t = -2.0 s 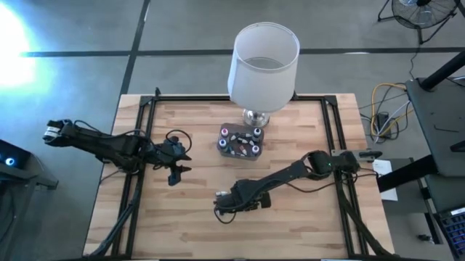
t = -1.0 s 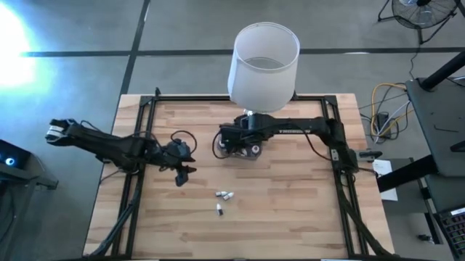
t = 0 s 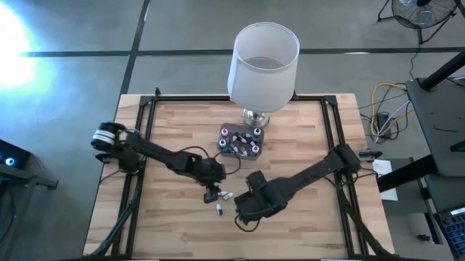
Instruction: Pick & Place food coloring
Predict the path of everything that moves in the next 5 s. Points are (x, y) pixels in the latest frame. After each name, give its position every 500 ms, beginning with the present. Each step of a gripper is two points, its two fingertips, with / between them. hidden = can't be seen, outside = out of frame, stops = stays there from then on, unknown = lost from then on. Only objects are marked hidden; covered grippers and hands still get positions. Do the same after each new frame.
robot's left gripper: (222, 183)/(223, 191) (224, 185)/(225, 193) (231, 186)/(231, 194) (226, 186)/(229, 193) (228, 189)/(232, 194) (223, 184)/(229, 188) (223, 188)/(229, 191) (223, 191)/(229, 195) (223, 197)/(229, 201) stops
robot's right gripper: (250, 194)/(261, 189) (257, 193)/(268, 189) (264, 196)/(275, 192) (269, 196)/(280, 194) (279, 197)/(288, 192) (288, 193)/(297, 187) (291, 199)/(300, 193) (289, 201)/(298, 196) stops

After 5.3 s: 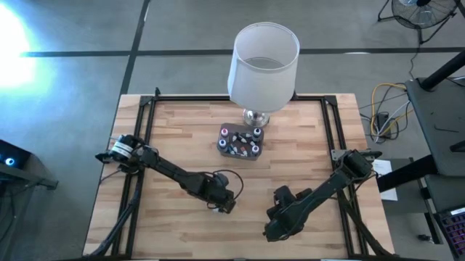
small food coloring bottle: (218, 210) (218, 210) (218, 210) (218, 210) (218, 210) (218, 210) (218, 210) (219, 208) (219, 207) (224, 205) (225, 204)
robot's left gripper: (223, 199)/(225, 200) (223, 196)/(224, 197) (243, 162)/(244, 163) (246, 130)/(247, 132) (241, 150)/(242, 157) (217, 202)/(216, 211) (217, 207)/(218, 216) (219, 207)/(220, 215) (219, 206)/(219, 207) (221, 204)/(221, 206) (223, 202)/(223, 208)
robot's right gripper: (287, 204)/(296, 199) (283, 200)/(292, 197) (281, 183)/(289, 180) (285, 184)/(292, 182) (281, 184)/(289, 182) (272, 190)/(278, 186) (273, 194)/(279, 191) stops

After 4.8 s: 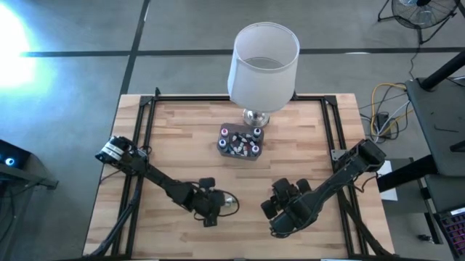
small food coloring bottle: (225, 204) (226, 204) (226, 204) hidden hidden (238, 143) stops
robot's left gripper: (222, 202)/(223, 206) (227, 203)/(227, 209) (225, 204)/(225, 208) (227, 188)/(227, 189) (237, 141)/(238, 142) (235, 142)/(236, 150) (231, 200)/(226, 207) (234, 199)/(231, 207) (235, 196)/(233, 203) (232, 195)/(231, 199) (232, 189)/(232, 189)
robot's right gripper: (275, 193)/(280, 189) (275, 194)/(281, 190) (276, 194)/(282, 191) (273, 185)/(276, 183) (272, 178)/(274, 177) (272, 176)/(274, 175) (273, 181)/(275, 180) (273, 188)/(274, 187) stops

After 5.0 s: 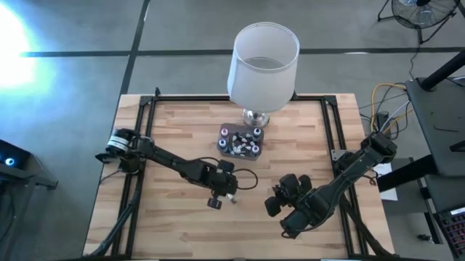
small food coloring bottle: (232, 199) hidden hidden hidden hidden hidden hidden (238, 146) stops
robot's left gripper: (232, 189)/(232, 189) (233, 193)/(231, 199) (235, 197)/(232, 202) (234, 197)/(232, 201) (233, 182)/(233, 183) (238, 134)/(239, 137) (241, 140)/(242, 149) (229, 164)/(228, 173) (217, 160)/(216, 168) (224, 181)/(220, 190) (204, 150)/(201, 158)
robot's right gripper: (273, 187)/(275, 186) (274, 188)/(276, 187) (274, 188)/(276, 187) (274, 188)/(276, 187) (272, 185)/(274, 184) (274, 180)/(276, 179) (275, 181)/(277, 180) (271, 182)/(272, 180) (274, 188)/(276, 186) (264, 209)/(265, 207) (281, 172)/(281, 171)

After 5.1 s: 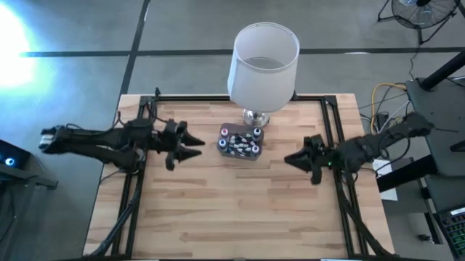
robot's left gripper: (201, 142)/(199, 150) (195, 124)/(193, 130) (192, 123)/(190, 128) (193, 132)/(192, 136) (192, 147)/(192, 150) (185, 159)/(182, 164) (179, 164)/(174, 170) (179, 165)/(174, 171) (180, 162)/(176, 170) (182, 157)/(180, 165) (183, 157)/(180, 165)
robot's right gripper: (284, 163)/(284, 161) (291, 136)/(291, 135) (293, 139)/(293, 138) stops

